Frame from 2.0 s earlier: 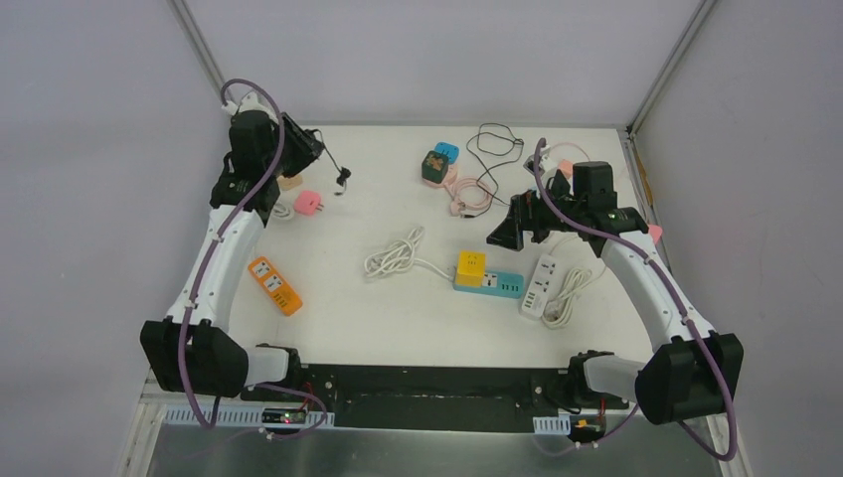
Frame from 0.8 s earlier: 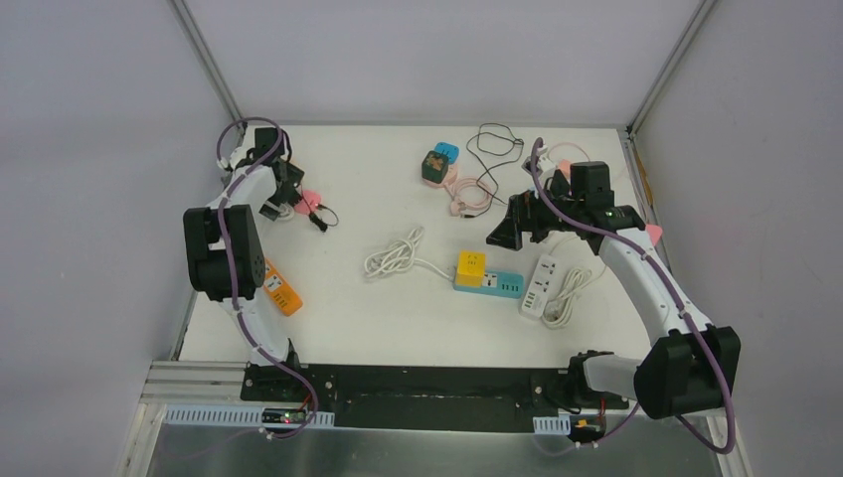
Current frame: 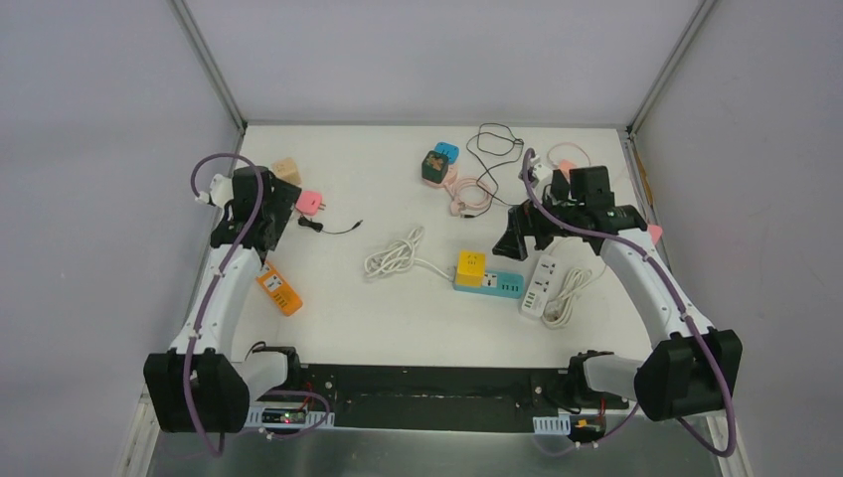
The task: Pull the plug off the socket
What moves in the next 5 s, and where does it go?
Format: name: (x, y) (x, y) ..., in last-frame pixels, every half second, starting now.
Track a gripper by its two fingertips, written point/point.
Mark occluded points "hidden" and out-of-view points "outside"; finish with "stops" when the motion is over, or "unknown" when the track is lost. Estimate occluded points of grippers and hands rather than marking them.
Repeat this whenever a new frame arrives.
robot's left gripper: (277, 222)/(299, 194) (305, 222)/(330, 204) (406, 236)/(427, 260) (453, 243)/(455, 280) (469, 237)/(464, 272) (473, 246)/(467, 280) (474, 246)/(470, 278) (476, 252)/(473, 285) (480, 250)/(477, 277) stops
robot's right gripper: (494, 249)/(515, 232) (502, 254)/(519, 231) (506, 288)/(512, 255) (513, 304)/(511, 266) (514, 299)/(513, 263) (513, 297)/(514, 263) (513, 291)/(517, 257) (512, 289)/(517, 256) (512, 290)/(516, 257) (510, 290)/(514, 257) (501, 292)/(506, 258)

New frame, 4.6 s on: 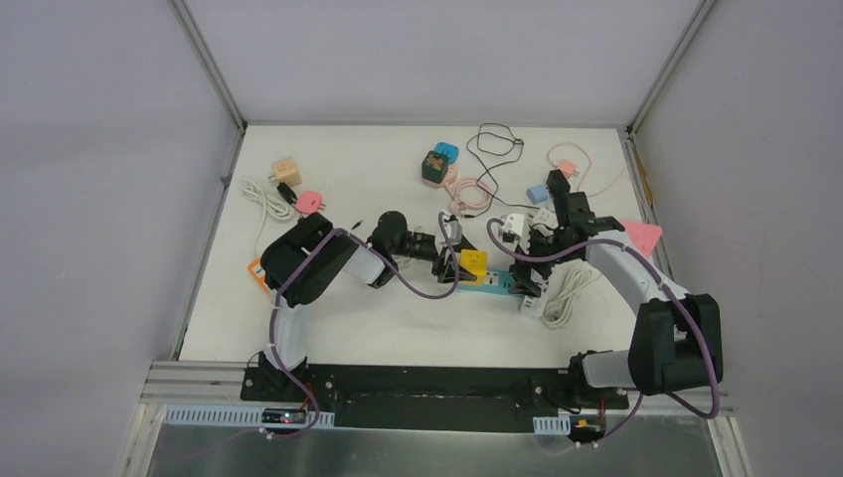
robot's right gripper: (508, 290)/(513, 257) (501, 293)/(504, 260) (503, 290)/(504, 274) stops

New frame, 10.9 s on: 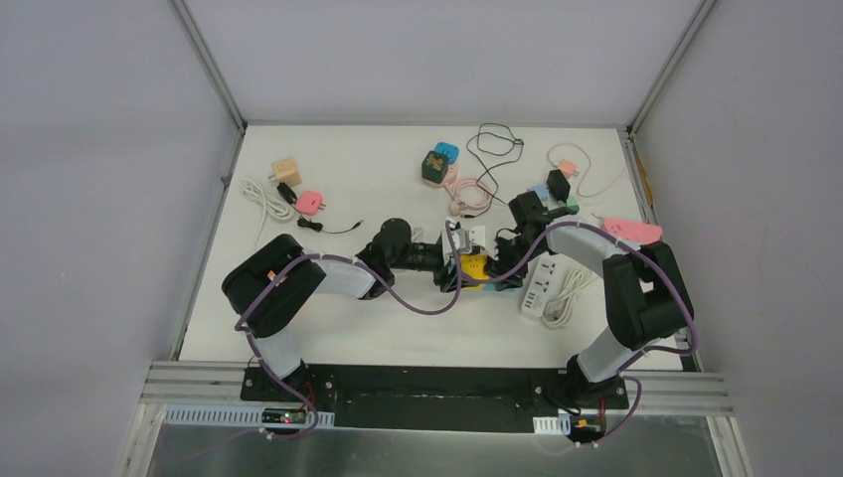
yellow cube plug: (474, 270) (472, 272) (470, 275) (467, 279) (452, 283) (433, 260) (405, 242) (371, 225) (331, 232) (298, 256) (294, 247)
robot's left gripper: (482, 260)/(483, 281) (483, 263)/(484, 283) (482, 264)/(482, 284) (475, 267)/(477, 286) (458, 269)/(465, 286) (433, 246)/(444, 259) (406, 228)/(420, 236) (362, 215)/(376, 213) (321, 230)/(330, 216) (286, 255)/(292, 236) (281, 250)/(287, 228)
robot's right gripper: (497, 287)/(497, 271) (497, 286)/(498, 270) (499, 298)/(502, 267) (506, 290)/(513, 257) (509, 283)/(518, 249) stops

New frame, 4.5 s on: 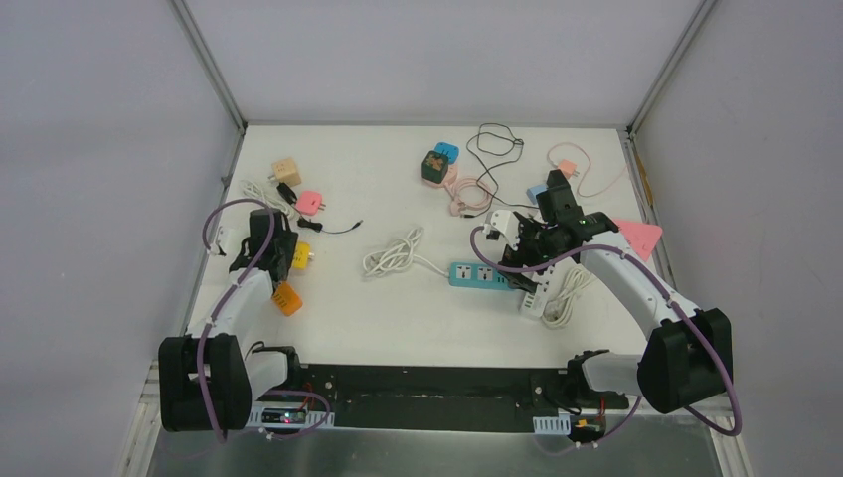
yellow cube plug: (298, 256) (294, 247) (290, 245) (290, 245) hidden hidden hidden (286, 242) stops
teal power strip with white cord: (483, 277) (483, 277) (483, 277) (483, 277) (483, 277) (483, 277) (483, 277) (483, 277) (483, 277) (482, 277) (469, 267)
robot's left gripper: (286, 255)/(293, 236) (281, 250)/(287, 229) (279, 258)/(287, 225) (298, 241)/(308, 209) (366, 225)/(393, 222) (368, 218)/(397, 233) (402, 227)/(420, 254) (457, 252)/(460, 288) (476, 253)/(475, 287) (478, 267)/(477, 285) (464, 273)/(464, 288)
robot's right gripper: (509, 285)/(518, 250) (509, 285)/(518, 250) (510, 284)/(519, 250) (507, 285)/(516, 252) (495, 268)/(509, 246) (498, 274)/(504, 243) (505, 273)/(511, 242) (514, 265)/(525, 235) stops

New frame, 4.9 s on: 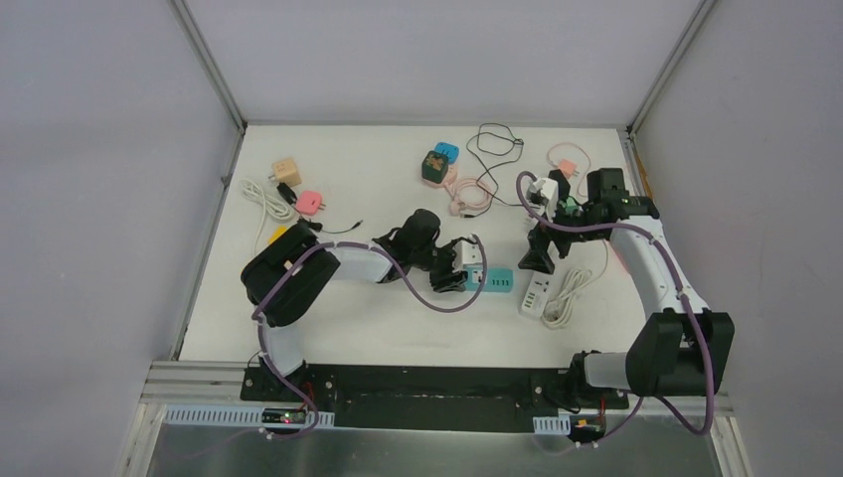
teal power strip with white cord: (478, 279) (445, 234) (372, 189) (346, 159) (333, 157) (331, 166) stops
robot's left gripper: (471, 270)/(471, 286) (433, 233)/(440, 246) (362, 194)/(376, 197) (335, 158)/(349, 154) (332, 170)/(345, 165) (324, 175)/(341, 167) (318, 167)/(342, 159) (348, 174)/(377, 181) (348, 214)/(379, 222) (362, 220)/(393, 232) (362, 219)/(393, 232)
robot's right gripper: (519, 264)/(531, 235) (519, 266)/(530, 238) (519, 266)/(530, 238) (519, 266)/(530, 238) (519, 267)/(530, 239) (519, 267)/(530, 239) (519, 267)/(530, 239) (519, 267)/(530, 239) (517, 268)/(527, 241) (515, 264)/(527, 239) (496, 252)/(512, 230)

